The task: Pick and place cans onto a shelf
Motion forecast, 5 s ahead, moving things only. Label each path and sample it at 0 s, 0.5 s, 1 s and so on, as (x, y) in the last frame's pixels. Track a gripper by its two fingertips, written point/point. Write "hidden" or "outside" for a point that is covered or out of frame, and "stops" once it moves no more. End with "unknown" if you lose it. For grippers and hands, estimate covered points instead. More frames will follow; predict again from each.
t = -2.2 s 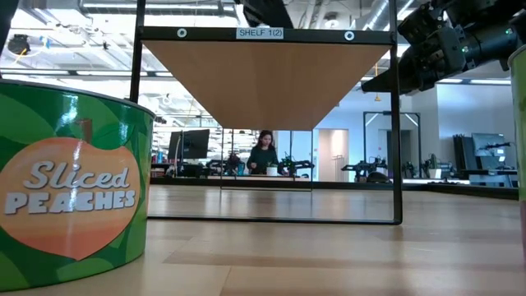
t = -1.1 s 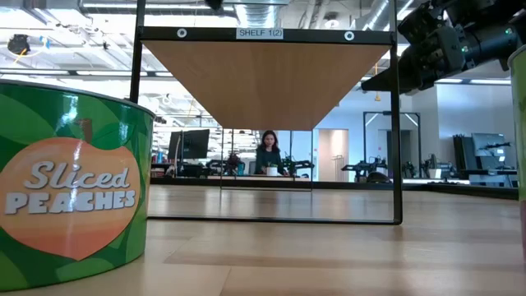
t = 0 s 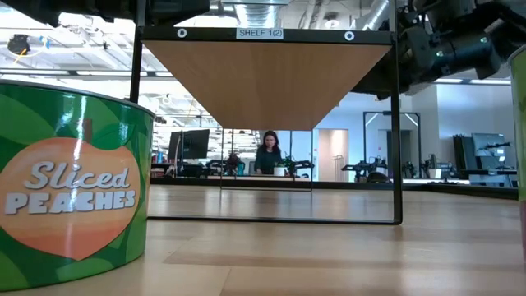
robot's left gripper: (209, 5)/(209, 5) (209, 5)/(209, 5) (209, 16)/(209, 16) (209, 20)/(209, 20) (232, 46)/(232, 46) (271, 65)/(271, 65) (265, 52)/(265, 52) (241, 6)/(241, 6) (240, 5)/(240, 5) (236, 1)/(236, 1) outside
robot's right gripper: (339, 85)/(339, 85) (321, 80)/(320, 80) (330, 81)/(330, 81) (320, 84)/(320, 85) (335, 47)/(335, 48) (343, 39)/(342, 40) (345, 34)/(344, 34) (387, 12)/(386, 13) outside outside outside

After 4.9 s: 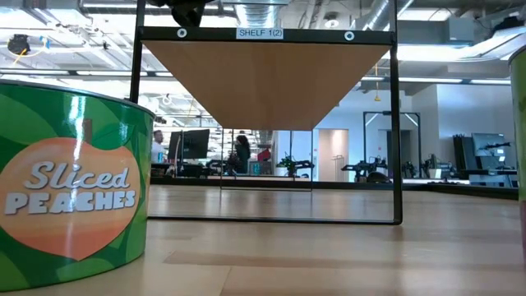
robot's left gripper: outside outside outside outside outside (196, 5)/(195, 5) (186, 27)/(186, 27) (186, 39)/(186, 39) (184, 42)/(184, 42) (177, 30)/(177, 30) (179, 7)/(179, 6)
robot's right gripper: outside outside outside outside outside outside outside (254, 39)/(253, 39) (242, 37)/(237, 39) outside outside

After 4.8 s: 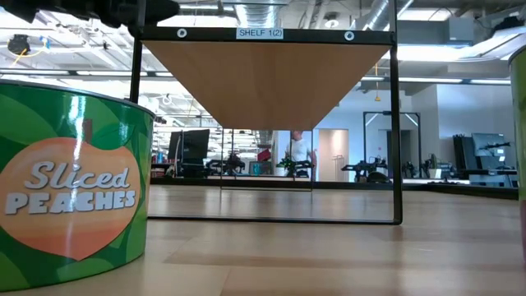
robot's left gripper: (179, 9)/(179, 9) outside outside (209, 26)/(199, 23) (204, 39)/(192, 37) (207, 48)/(202, 48) (224, 56)/(224, 55) (238, 83)/(238, 83) (244, 90)/(244, 90) stops
robot's right gripper: outside (368, 3)/(367, 3) (370, 56)/(369, 56) stops

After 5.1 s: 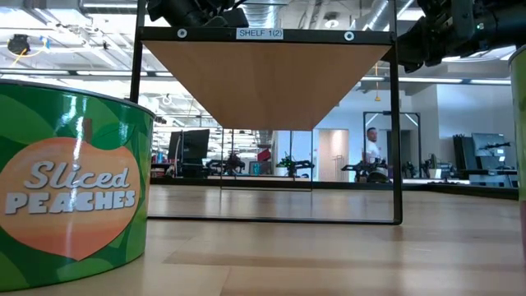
light green can: hidden hidden hidden hidden hidden hidden hidden hidden (135, 6) (213, 15) hidden
robot's left gripper: (247, 91)/(247, 90) (245, 78)/(245, 77) (194, 16)/(192, 13) outside outside outside outside outside outside (214, 5)/(214, 5) (230, 41)/(230, 41)
robot's right gripper: (369, 54)/(369, 54) (369, 54)/(369, 54) (369, 54)/(369, 54) (369, 54)/(369, 54) (369, 55)/(369, 55) (374, 50)/(374, 51) (383, 40)/(382, 41) stops

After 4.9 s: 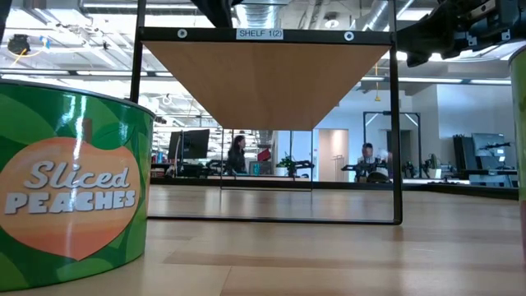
green sliced peaches can: (67, 185) (67, 185) (67, 185) (67, 185) (67, 185) (67, 185) (67, 185) (67, 185) (67, 182) (60, 152) (30, 43)
robot's left gripper: (229, 39)/(229, 39) (242, 40)/(242, 40) (244, 41)/(244, 40) (240, 42)/(239, 42) outside outside outside outside outside (23, 130)/outside outside
robot's right gripper: (383, 42)/(382, 43) (383, 42)/(382, 43) (383, 42)/(382, 43) (383, 42)/(382, 43) (383, 44)/(382, 44) (371, 48)/(371, 48) (372, 47)/(372, 47) (372, 52)/(372, 53) stops

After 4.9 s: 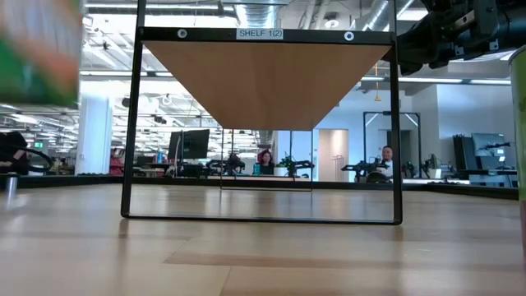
green sliced peaches can: (30, 43) hidden (235, 13) hidden hidden hidden hidden hidden hidden hidden hidden
robot's left gripper: outside outside (244, 4)/(244, 4) (248, 39)/(248, 39) (252, 40)/(252, 40) (252, 41)/(252, 41) (256, 49)/(256, 49) (252, 53)/(252, 51) (250, 36)/(251, 34) outside outside
robot's right gripper: (370, 53)/(370, 53) (369, 53)/(369, 53) (363, 63)/(362, 63) (363, 62)/(363, 62) (363, 62)/(363, 62) (363, 62)/(363, 62) (362, 61)/(362, 61) (363, 61)/(362, 61) (363, 61)/(362, 61) (363, 59)/(363, 59) (426, 13)/(425, 14)

